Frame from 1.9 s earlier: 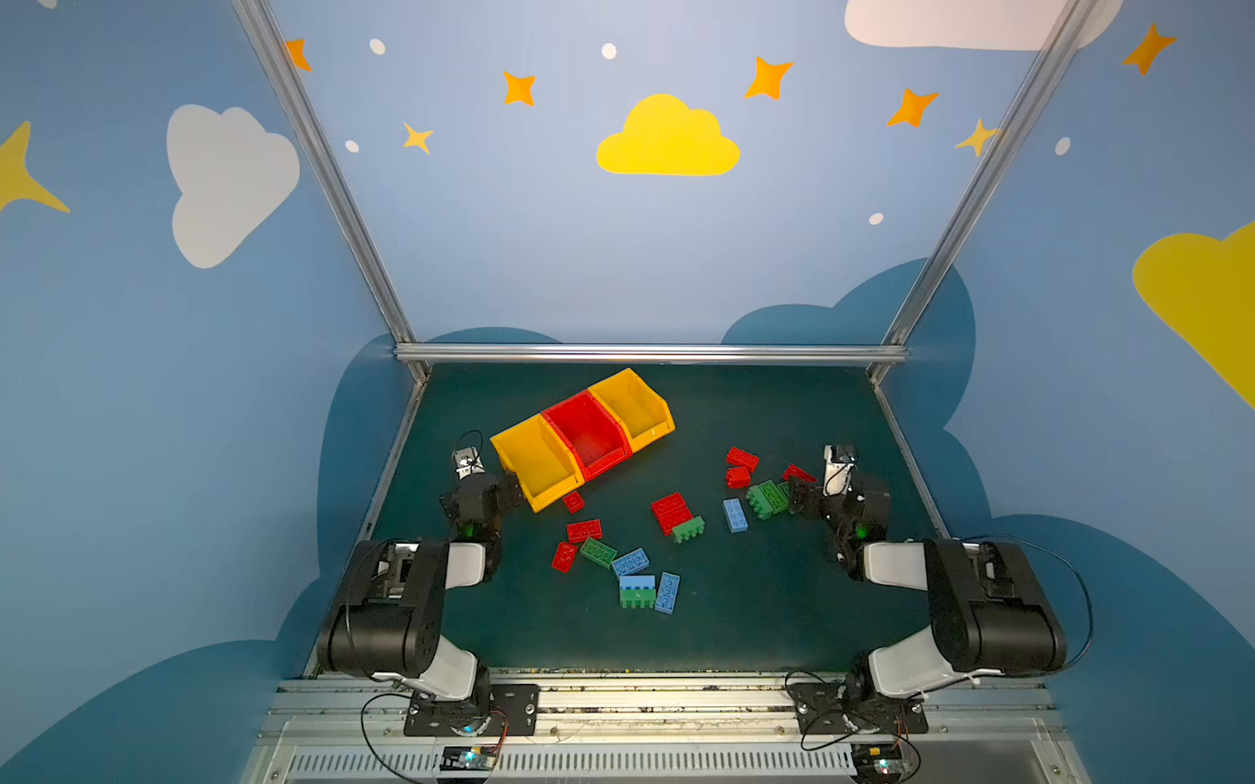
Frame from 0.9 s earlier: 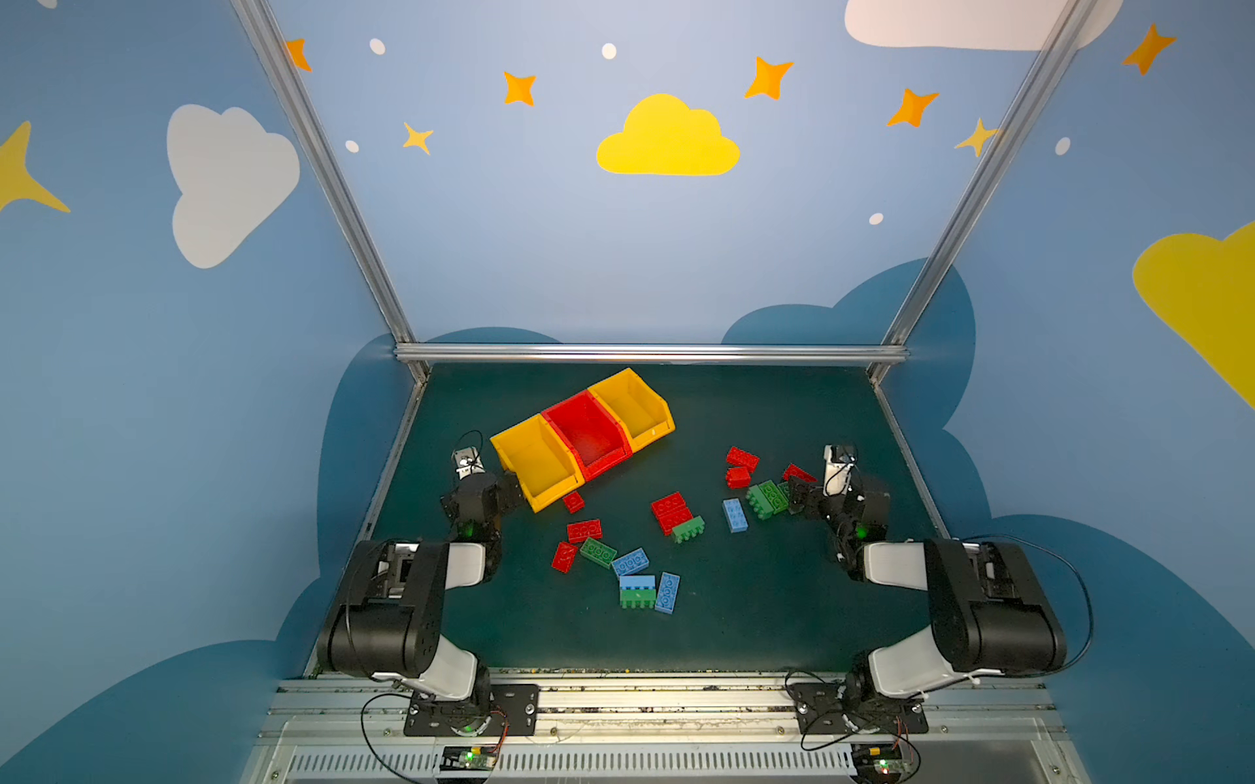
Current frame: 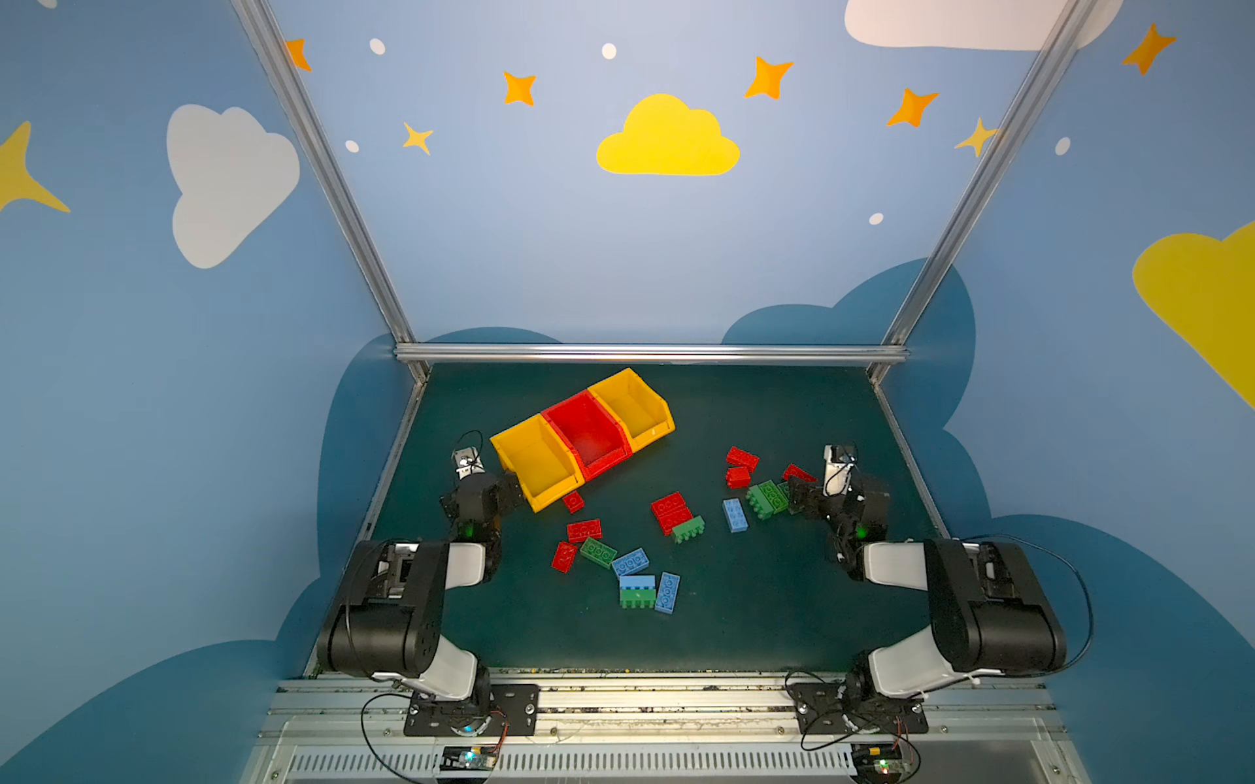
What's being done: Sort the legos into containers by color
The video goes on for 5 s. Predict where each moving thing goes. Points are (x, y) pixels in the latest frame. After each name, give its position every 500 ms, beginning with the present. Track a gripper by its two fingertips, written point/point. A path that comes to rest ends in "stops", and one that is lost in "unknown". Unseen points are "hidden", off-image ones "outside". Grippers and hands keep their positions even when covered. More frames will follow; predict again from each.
long red lego brick: (743, 459) (743, 459) (743, 459) (743, 459) (743, 459) (743, 459) (743, 459) (745, 460) (727, 433) (661, 405) (641, 409)
left gripper: (443, 498)/(516, 482) (443, 498)/(516, 482) (463, 482)/(530, 466) (534, 449)/(581, 438) (580, 450)/(621, 443) (604, 447)/(642, 441) (607, 447)/(644, 441) (601, 449)/(640, 443) (581, 452)/(622, 445) (561, 453)/(604, 445) (551, 458)/(594, 450)
right gripper: (792, 496)/(831, 506) (792, 496)/(831, 506) (803, 454)/(843, 470) (786, 442)/(827, 458) (747, 437)/(795, 454) (729, 437)/(780, 456) (728, 441)/(774, 460) (732, 451)/(761, 462) (713, 426)/(740, 435) (650, 401)/(674, 411) (631, 402)/(657, 413)

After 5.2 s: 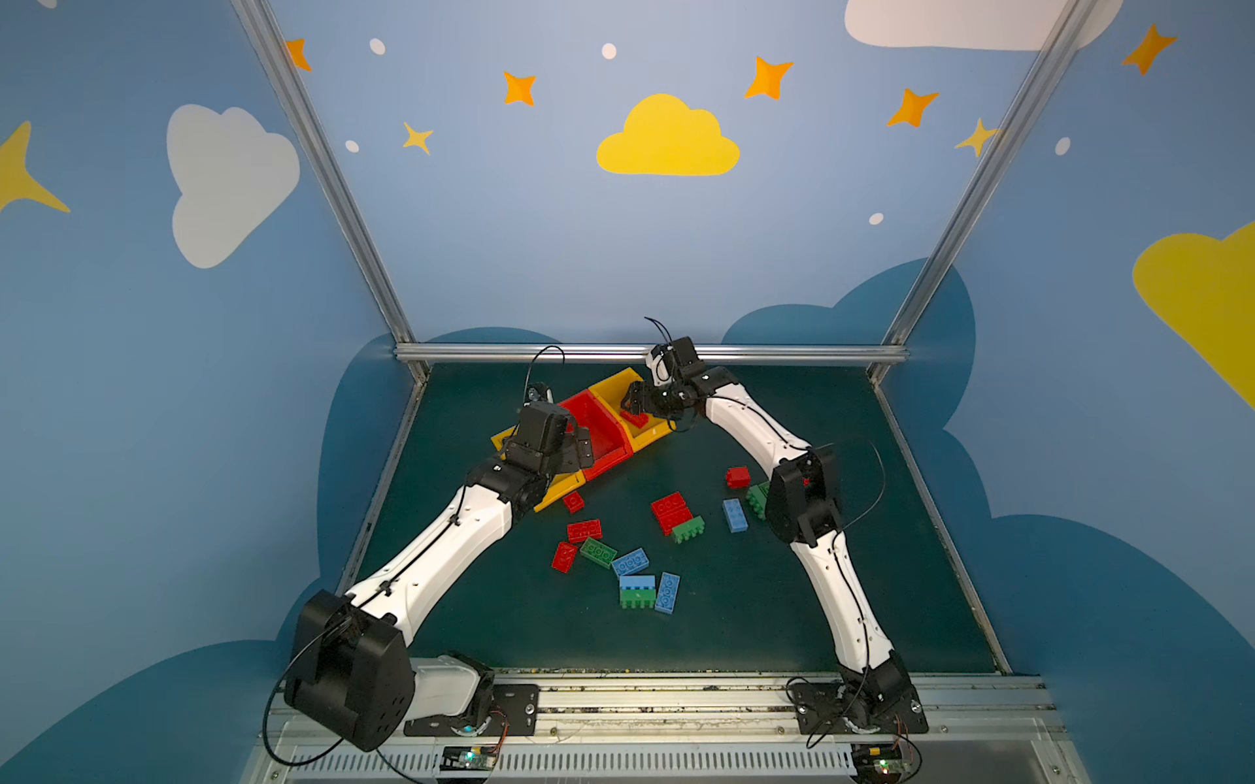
long red lego brick: hidden (800, 478) (800, 478) (800, 478) (794, 476) (789, 474) (790, 474) (780, 465) (714, 433) (656, 411) (642, 410)
left gripper: (547, 461)/(590, 453) (618, 463)/(655, 463) (665, 470)/(702, 472) (667, 468)/(703, 470) (664, 469)/(699, 471) (660, 471)/(695, 473) (653, 476)/(691, 478) (626, 472)/(664, 472) (581, 463)/(622, 458) (552, 457)/(595, 449) (536, 455)/(579, 447)
right gripper: (625, 404)/(653, 416) (767, 412)/(808, 433) (782, 457)/(826, 478) (789, 462)/(828, 482) (786, 462)/(821, 480) (780, 460)/(814, 478) (775, 457)/(814, 475) (768, 454)/(797, 468) (703, 426)/(729, 438) (644, 405)/(669, 416) (627, 400)/(654, 414)

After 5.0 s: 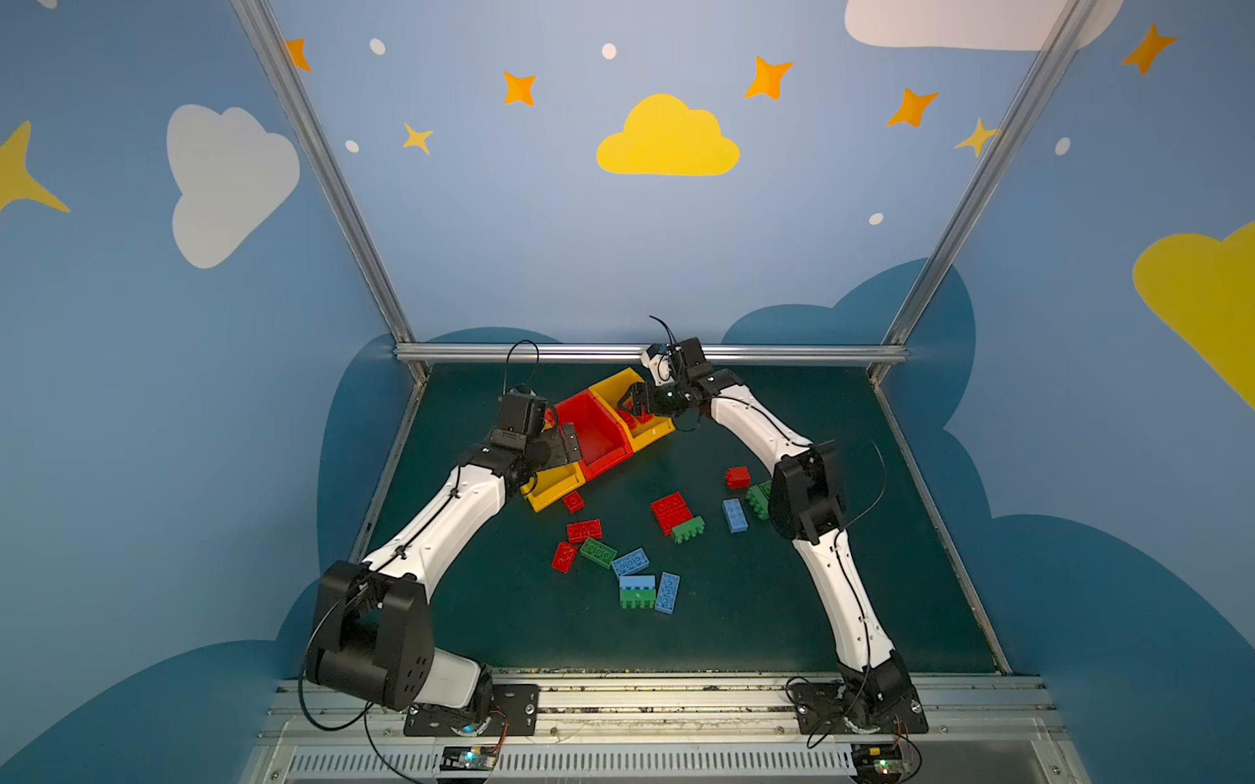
long red lego brick: (641, 410) (641, 410) (641, 410) (641, 410) (641, 410) (652, 427) stops
small red lego brick: (737, 478) (737, 478) (737, 478) (737, 478) (737, 478) (737, 478) (739, 480) (702, 443) (670, 424) (649, 428) (645, 429)
left gripper: (535, 455)/(578, 447) (543, 457)/(585, 449) (553, 457)/(592, 449) (559, 465)/(594, 457) (559, 468)/(592, 461) (557, 480)/(591, 472) (562, 465)/(598, 456) (545, 483)/(586, 472) (535, 502)/(578, 490) (534, 513)/(577, 501) (549, 516)/(591, 504)
right gripper: (625, 400)/(653, 414) (658, 418)/(693, 430) (706, 459)/(751, 466) (718, 461)/(761, 468) (718, 463)/(761, 470) (719, 469)/(758, 475) (726, 472)/(754, 478) (693, 436)/(716, 444) (662, 416)/(687, 424) (641, 417)/(673, 425) (659, 424)/(697, 434)

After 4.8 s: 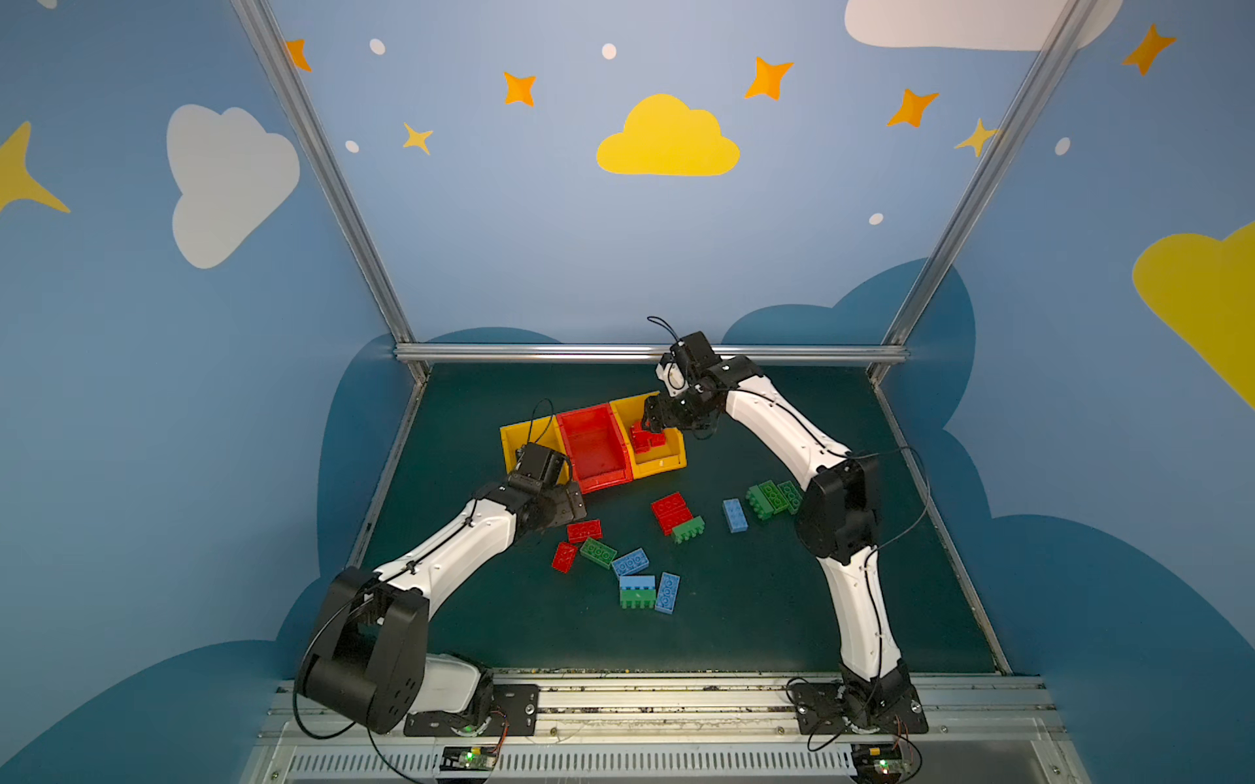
left gripper: (541, 521)/(584, 510) (561, 508)/(602, 496) (561, 508)/(598, 498) (565, 509)/(591, 502) (570, 506)/(592, 500) (598, 473)/(619, 468) (637, 420)/(660, 416) (638, 421)/(667, 414) (602, 466)/(638, 457) (572, 534)/(611, 524) (577, 538)/(616, 527)
right gripper: (647, 417)/(682, 429) (677, 433)/(720, 441) (692, 435)/(739, 445) (699, 438)/(748, 448) (710, 448)/(758, 457) (726, 463)/(775, 472) (746, 479)/(793, 489) (756, 484)/(803, 494) (746, 493)/(793, 503) (726, 498)/(773, 506) (726, 499)/(773, 507)

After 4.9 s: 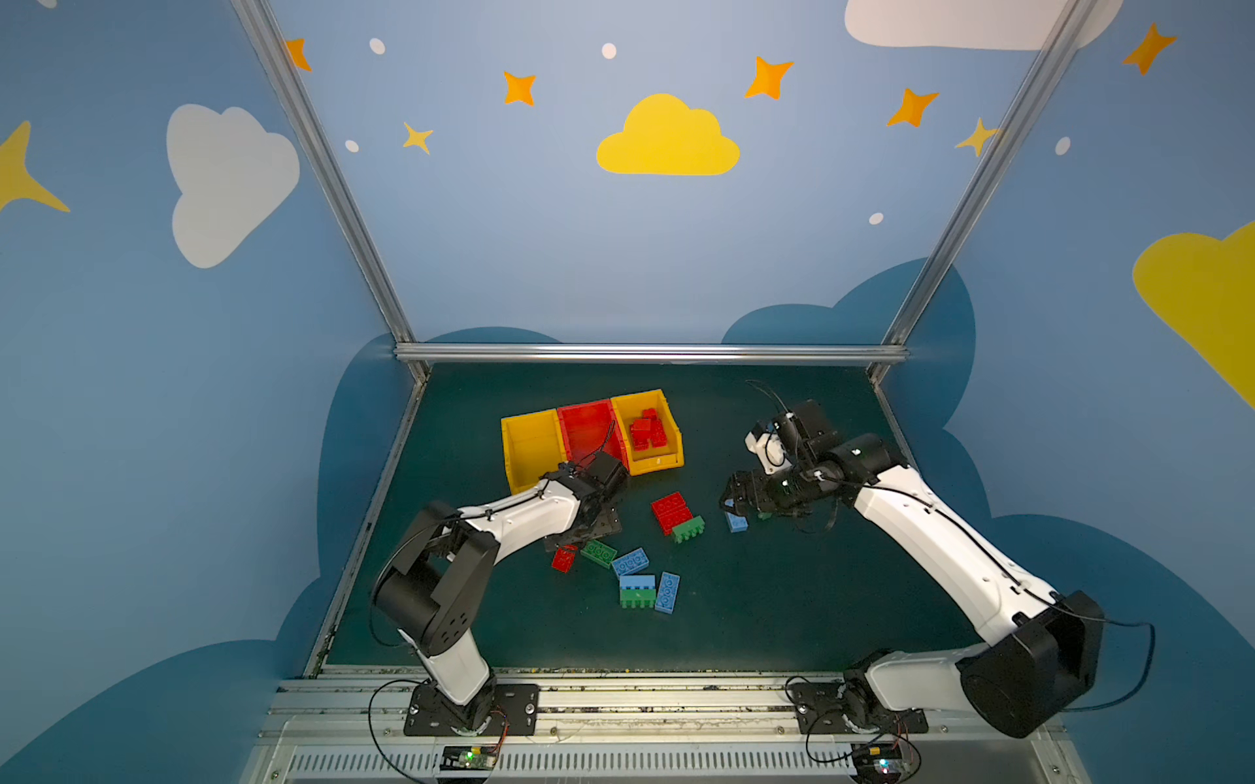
left gripper: (577, 539)/(618, 527) (580, 535)/(610, 526) (592, 510)/(617, 503) (629, 445)/(653, 439) (634, 412)/(667, 407) (599, 460)/(638, 452) (557, 525)/(600, 515) (548, 570)/(596, 561) (552, 565)/(599, 562) (557, 553)/(594, 553) (559, 555)/(592, 553)
right gripper: (726, 500)/(773, 508) (727, 495)/(774, 503) (728, 491)/(775, 500) (738, 492)/(786, 501) (752, 497)/(799, 506) (746, 500)/(793, 509) (735, 502)/(782, 512) (733, 505)/(782, 513) stops

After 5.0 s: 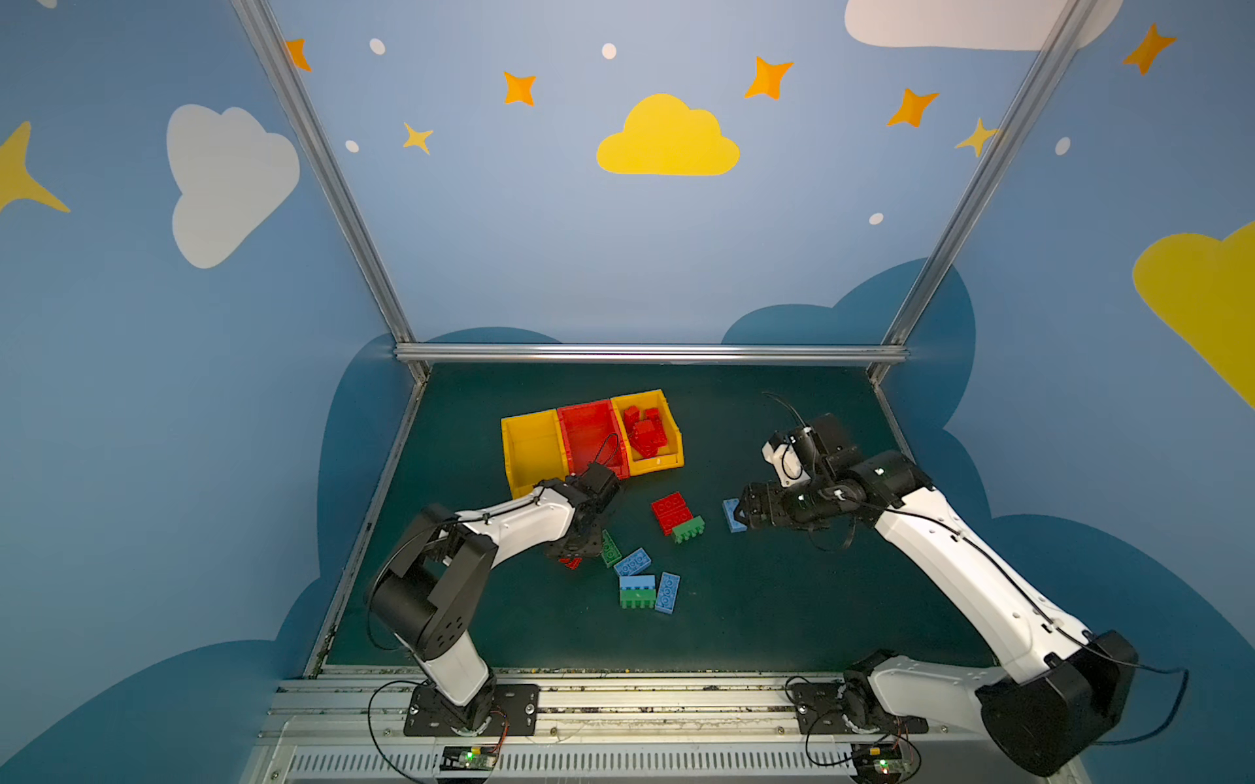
long red lego brick: (571, 557) (575, 561) (577, 562) (602, 510) (626, 456) (641, 428) stops
long red lego brick: (667, 506) (667, 506) (667, 506) (667, 506) (667, 506) (667, 506) (667, 506) (667, 506) (667, 506) (667, 506) (661, 478)
left gripper: (559, 555)/(592, 553) (563, 561)/(592, 557) (566, 565)/(592, 560) (592, 512)/(618, 506) (614, 450)/(643, 443) (624, 409)/(657, 400) (579, 451)/(616, 439) (516, 531)/(555, 514) (510, 538)/(547, 519) (514, 527)/(551, 507) (527, 494)/(564, 476)
right gripper: (739, 512)/(788, 519) (733, 506)/(782, 514) (731, 503)/(779, 511) (730, 502)/(778, 510) (747, 498)/(793, 507) (744, 490)/(790, 500) (700, 482)/(747, 490) (655, 489)/(702, 492) (644, 501)/(691, 498) (648, 503)/(688, 498) (649, 476)/(677, 473)

